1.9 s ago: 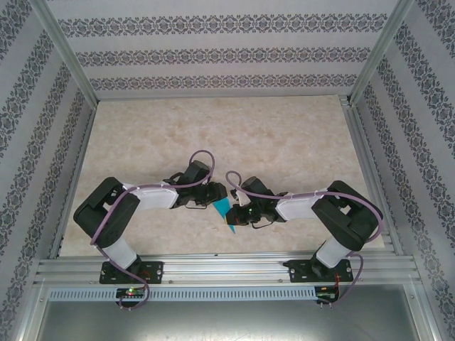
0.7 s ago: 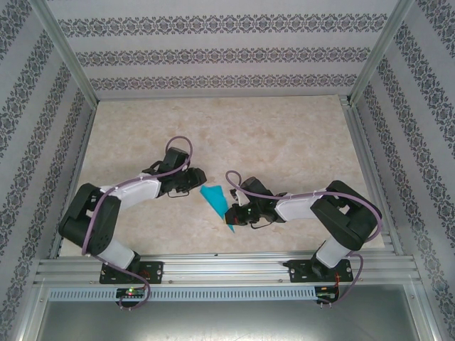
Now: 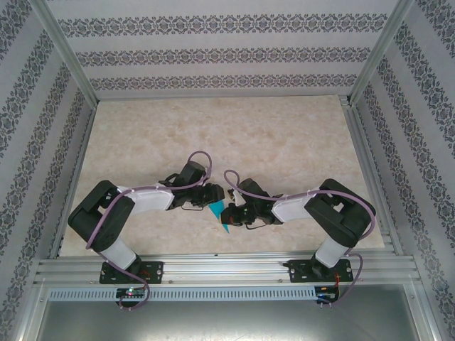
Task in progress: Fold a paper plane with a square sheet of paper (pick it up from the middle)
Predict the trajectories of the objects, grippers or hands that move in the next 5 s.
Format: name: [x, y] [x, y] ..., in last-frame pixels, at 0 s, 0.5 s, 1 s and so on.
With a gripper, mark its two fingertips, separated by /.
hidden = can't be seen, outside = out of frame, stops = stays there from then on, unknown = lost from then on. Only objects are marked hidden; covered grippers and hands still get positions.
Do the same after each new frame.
robot's left gripper: [217, 199]/[224, 197] [213, 199]/[221, 196] [211, 196]/[218, 193] [200, 185]/[207, 181] [199, 176]/[206, 173] [212, 197]/[218, 194] stops
robot's right gripper: [221, 222]/[221, 222] [220, 221]/[220, 221] [221, 221]/[221, 221] [221, 221]/[221, 221] [221, 221]/[221, 221] [221, 220]/[221, 220] [218, 213]/[218, 213] [213, 215]/[213, 215] [216, 219]/[217, 220] [225, 229]/[226, 229] [232, 231]/[233, 231]

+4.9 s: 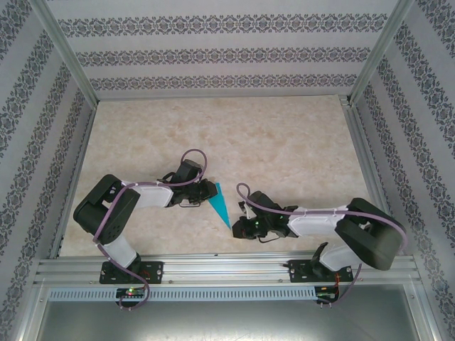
robot's left gripper: [212, 194]/[216, 193] [212, 194]/[216, 193] [213, 194]/[216, 192] [213, 194]/[217, 192] [213, 193]/[218, 192] [212, 193]/[217, 192] [207, 189]/[212, 187] [195, 180]/[200, 178] [189, 180]/[199, 176] [193, 196]/[210, 193] [201, 194]/[221, 194]
robot's right gripper: [233, 234]/[234, 235] [217, 215]/[218, 215] [225, 224]/[226, 224] [230, 220]/[232, 221] [222, 217]/[224, 217] [222, 217]/[223, 217] [223, 217]/[224, 217] [223, 217]/[223, 217] [221, 214]/[222, 215] [235, 206]/[240, 208] [251, 204]/[259, 207]

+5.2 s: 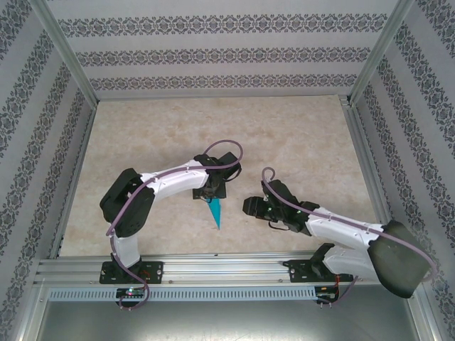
blue folded paper plane: [212, 199] [210, 202] [210, 202] [210, 202] [210, 202] [210, 201] [219, 179] [230, 173] [229, 175] [228, 175] [227, 173]
robot's left gripper: [201, 194]/[217, 194] [191, 199]/[201, 198] [190, 199]/[200, 199] [190, 199]/[200, 199] [189, 199]/[200, 198] [190, 199]/[200, 198] [173, 188]/[186, 185] [162, 193]/[174, 189] [162, 196]/[175, 191] stops
robot's right gripper: [245, 206]/[254, 209] [222, 207]/[232, 208] [213, 207]/[222, 208] [209, 208]/[218, 209] [209, 209]/[215, 209] [211, 209]/[212, 209] [221, 184]/[221, 184] [233, 179]/[234, 179] [232, 184]/[236, 183] [230, 183]/[236, 183] [228, 181]/[237, 181]

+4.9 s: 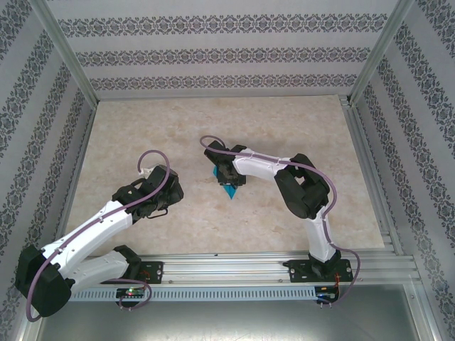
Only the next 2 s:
robot's left gripper: [165, 196]/[177, 191] [164, 195]/[177, 190] [138, 185]/[165, 177] [111, 182]/[136, 174] [122, 167]/[147, 163]
robot's right gripper: [228, 181]/[236, 181] [227, 167]/[238, 168] [289, 153]/[315, 158] [307, 175]/[331, 178] [295, 156]/[318, 157]

